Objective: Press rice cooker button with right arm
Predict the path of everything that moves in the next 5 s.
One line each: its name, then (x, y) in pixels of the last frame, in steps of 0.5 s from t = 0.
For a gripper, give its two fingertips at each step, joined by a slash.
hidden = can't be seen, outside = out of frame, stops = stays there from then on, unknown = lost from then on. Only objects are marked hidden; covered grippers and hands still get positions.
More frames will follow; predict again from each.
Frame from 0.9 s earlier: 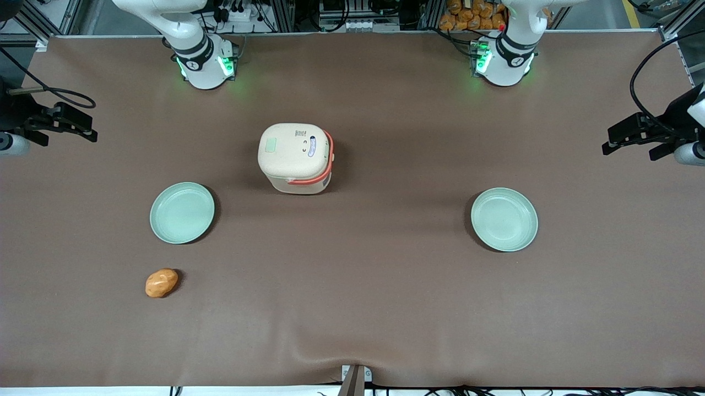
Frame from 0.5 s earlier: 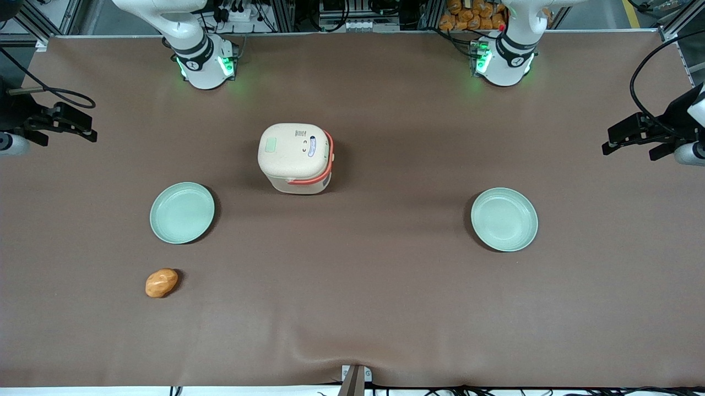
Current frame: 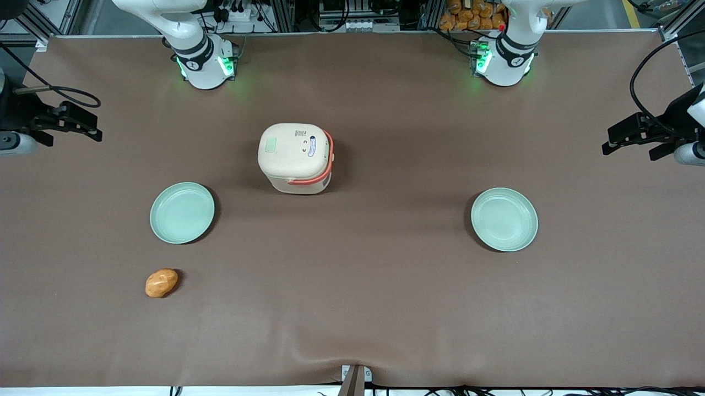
gripper: (54, 142)/(99, 137) (106, 140)/(145, 132) (208, 130)/(221, 128) (248, 134)/(253, 133) (265, 140)/(268, 140) (264, 140)/(267, 140) (266, 141)/(269, 141) (268, 144)/(271, 144) (269, 147)/(272, 146) (268, 146)/(272, 145) (259, 129)/(268, 127)

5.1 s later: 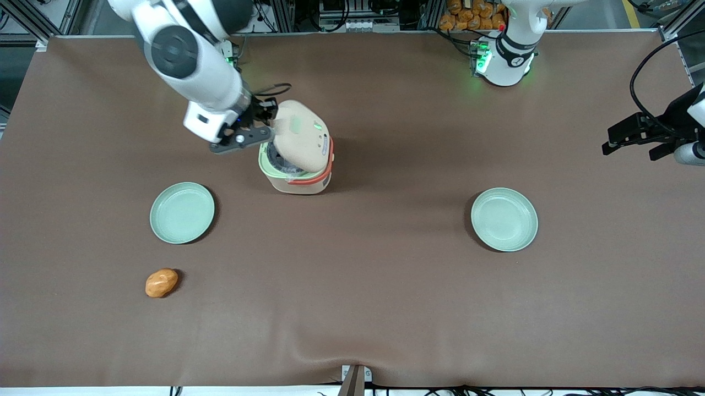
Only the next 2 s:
gripper: (254, 126)/(267, 123) (192, 133)/(233, 124) (97, 150)/(140, 147) (54, 145)/(97, 143) (41, 144)/(84, 141)

